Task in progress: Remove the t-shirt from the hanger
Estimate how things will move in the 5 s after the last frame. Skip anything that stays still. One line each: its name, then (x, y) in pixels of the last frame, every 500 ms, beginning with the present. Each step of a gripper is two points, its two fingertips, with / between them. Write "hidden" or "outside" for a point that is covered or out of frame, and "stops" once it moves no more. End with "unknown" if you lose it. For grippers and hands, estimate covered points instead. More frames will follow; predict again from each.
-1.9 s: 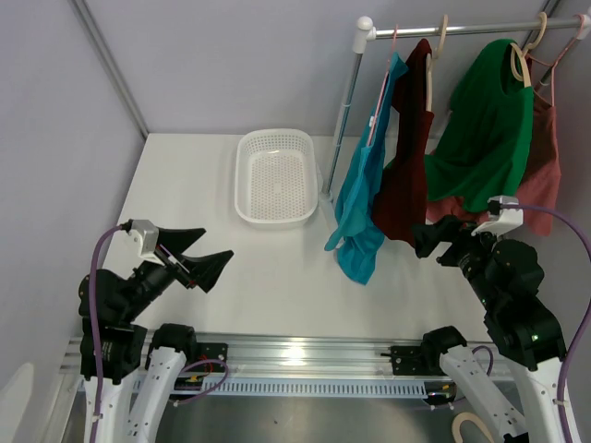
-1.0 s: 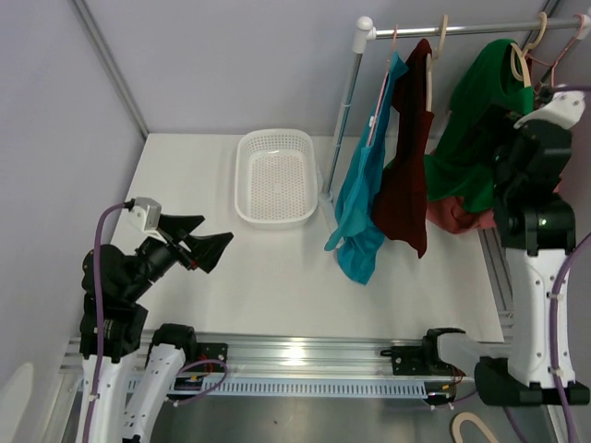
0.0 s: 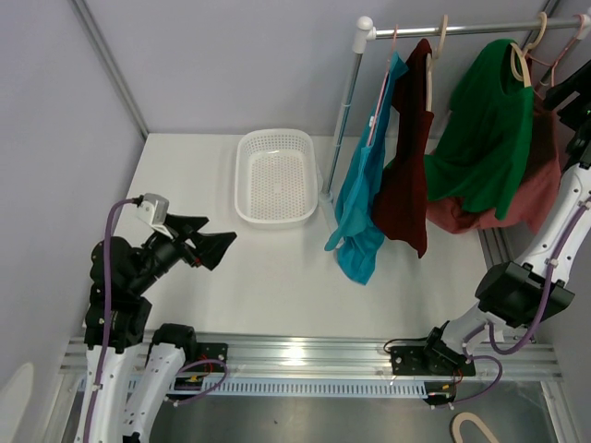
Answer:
pink t-shirt: (516, 175) (513, 175) (516, 174) (515, 174) (513, 172) (511, 171) (509, 173) (496, 192) (476, 220) (462, 237) (451, 229)
pink wire hanger: (541, 83) (541, 83) (543, 83) (542, 83) (541, 83) (541, 82) (541, 81) (541, 102) (528, 134) (514, 155) (509, 149)
green t-shirt: (483, 135) (481, 135) (483, 135) (483, 135) (483, 135) (483, 135) (483, 135) (480, 139) (475, 143) stops
beige plastic hanger: (518, 74) (516, 74) (518, 74) (518, 74) (518, 74) (518, 74) (517, 74) (514, 77) (510, 78) stops
robot's left gripper: (209, 218)/(235, 231) (215, 215)/(240, 224) (227, 212)/(251, 222) (232, 210)/(256, 219) (233, 210)/(257, 220) (233, 210)/(257, 220) (231, 210)/(256, 222) (225, 214)/(250, 229) (231, 219)/(255, 239) (274, 215)/(294, 248) (349, 207)/(369, 248)
robot's right gripper: (551, 91)/(580, 110) (545, 98)/(571, 111) (549, 96)/(573, 105) (549, 84)/(563, 87) (541, 88)/(545, 89) (542, 88)/(542, 88) (545, 81)/(545, 81) (543, 114)/(543, 114) (531, 144)/(531, 144) (510, 164)/(510, 164) (503, 154)/(503, 154)

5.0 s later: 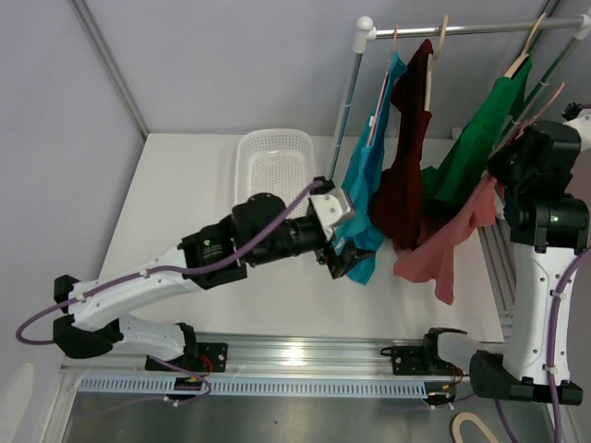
pink t-shirt: (450, 228) (438, 227) (441, 210) (443, 210) (443, 213) (442, 223) (445, 215) (450, 215) (406, 239) (285, 238) (232, 213)
pink wire hanger: (509, 149) (488, 145) (475, 135) (480, 136) (486, 135) (496, 134) (504, 143) (528, 146) (528, 135) (535, 140) (539, 144)
robot's left gripper: (354, 209)/(374, 251) (378, 210)/(396, 255) (402, 224)/(420, 266) (416, 227)/(426, 247) (418, 239)/(418, 239) (391, 263)/(391, 263) (437, 223)/(437, 223) (456, 214)/(456, 214) (437, 212)/(437, 212) (265, 151)/(265, 151) (246, 97)/(246, 97)
robot's right gripper: (501, 153)/(501, 153) (480, 150)/(480, 150) (466, 140)/(466, 140) (473, 140)/(473, 140) (481, 137)/(481, 137) (514, 129)/(514, 129) (498, 140)/(498, 140) (545, 119)/(545, 119) (529, 108)/(529, 108) (551, 126)/(551, 126) (535, 135)/(535, 135)

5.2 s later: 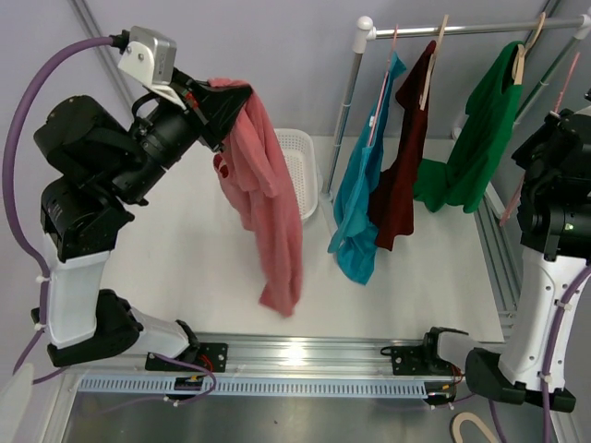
pink t-shirt: (263, 189) (248, 170) (241, 147) (248, 122) (268, 125) (276, 157) (280, 179) (280, 189) stops
pink wire hanger: (538, 143) (536, 134) (537, 120) (541, 102) (544, 89) (540, 86) (536, 86) (531, 88) stops
robot's left gripper: (246, 85)/(246, 85) (220, 43)/(220, 43) (204, 5)/(204, 5) outside outside (274, 61)/(274, 61) (276, 142)/(288, 141) (273, 116)/(308, 121) (334, 76)/(374, 102) (411, 129)/(436, 161) (427, 137)/(451, 171)
robot's right gripper: (541, 138)/(541, 138) (537, 128)/(537, 128) (531, 111)/(531, 111) (540, 95)/(540, 95) (537, 83)/(537, 83) (532, 84)/(532, 84) (536, 86)/(536, 86) (538, 84)/(546, 87) (554, 51)/(574, 58) (534, 45)/(548, 50) (518, 48)/(525, 50)

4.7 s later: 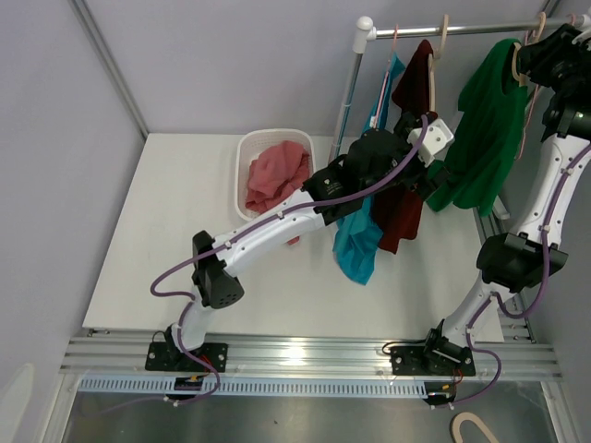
pink wire hanger: (533, 89) (527, 88) (523, 88) (518, 90) (526, 89) (537, 88) (539, 88) (539, 88) (536, 88) stops
beige plastic hanger: (517, 75) (508, 71) (502, 77) (503, 77) (511, 75) (520, 72) (522, 72) (522, 72) (523, 74) (515, 72) (514, 71)
robot's left gripper: (425, 139)/(449, 173) (426, 138)/(451, 172) (426, 139)/(450, 172) (425, 143)/(449, 176) (419, 154)/(441, 187) (417, 153)/(440, 186) (416, 155)/(438, 188) (415, 159)/(437, 191) (414, 161)/(436, 193) (413, 163)/(435, 195) (408, 167)/(429, 199)
robot's right gripper: (522, 50)/(534, 54) (508, 44)/(519, 47) (507, 45)/(515, 47) (516, 47)/(516, 47) (515, 37)/(515, 37) (517, 35)/(538, 41) (529, 39)/(560, 50) (534, 40)/(555, 49) (530, 43)/(540, 47) (524, 38)/(529, 40) (532, 44)/(533, 45)

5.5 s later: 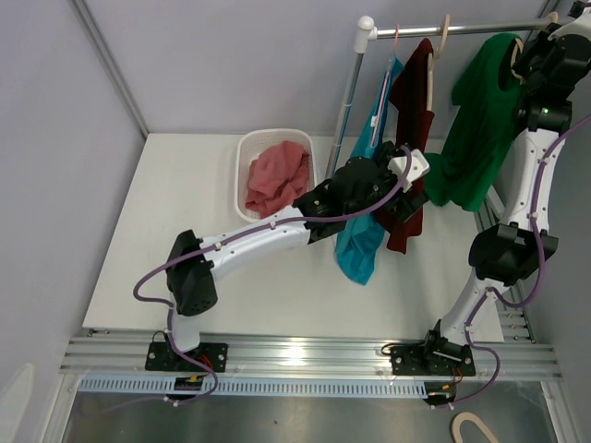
green t-shirt: (477, 126) (481, 134) (469, 163) (460, 182) (460, 186) (465, 182) (463, 184) (453, 195) (443, 204) (439, 198) (428, 220)
beige plastic hanger: (515, 70) (520, 73) (501, 107) (502, 138) (510, 147) (510, 151) (505, 153) (491, 158) (489, 161) (484, 181) (475, 195)
robot's left gripper: (405, 165)/(427, 198) (397, 166)/(419, 198) (391, 161)/(416, 195) (384, 203)/(404, 246) (397, 249)/(410, 295) (430, 241)/(443, 272) (436, 250)/(436, 250) (409, 276)/(409, 276) (401, 295)/(401, 295) (446, 207)/(446, 207) (451, 176)/(451, 176)
robot's right gripper: (527, 44)/(528, 45) (527, 38)/(528, 39) (518, 78)/(519, 78) (525, 117)/(526, 118) (537, 126)/(538, 127) (533, 130)/(533, 131) (532, 128)/(533, 129) (529, 112)/(530, 112) (526, 101)/(527, 102) (514, 119)/(515, 120) (510, 150)/(511, 151)

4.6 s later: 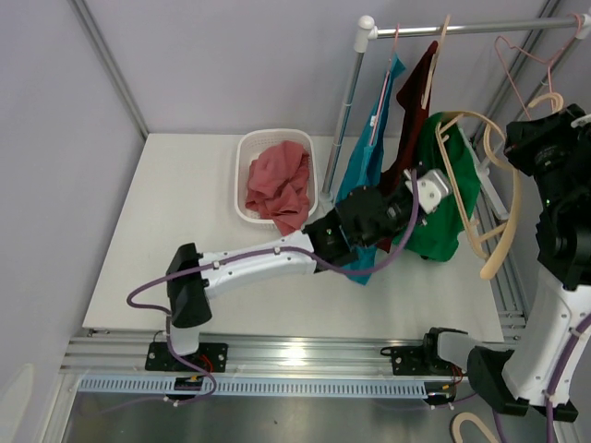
green t-shirt: (439, 196) (425, 225) (417, 235) (363, 247) (265, 207) (295, 125) (272, 135) (258, 152) (266, 167) (271, 183) (271, 194)
beige plastic hanger: (483, 186) (474, 195) (487, 170) (490, 148) (489, 113) (486, 90) (480, 78) (472, 80) (477, 94) (482, 89) (481, 90)
robot's left gripper: (451, 181)/(451, 181) (451, 180)/(451, 180) (420, 224)/(420, 224) (348, 173)/(348, 173) (299, 47)/(299, 47) outside outside (261, 16)/(261, 16) (280, 58)/(280, 58) (283, 100)/(287, 101) (272, 140)/(302, 143)
robot's right gripper: (514, 124)/(515, 124) (511, 158)/(512, 158) (525, 124)/(527, 125) (517, 102)/(518, 102) (513, 66)/(514, 66) (510, 48)/(511, 48) (498, 39)/(499, 39) (488, 39)/(488, 39) (491, 47)/(492, 47) (487, 67)/(501, 70) (507, 62)/(536, 71)

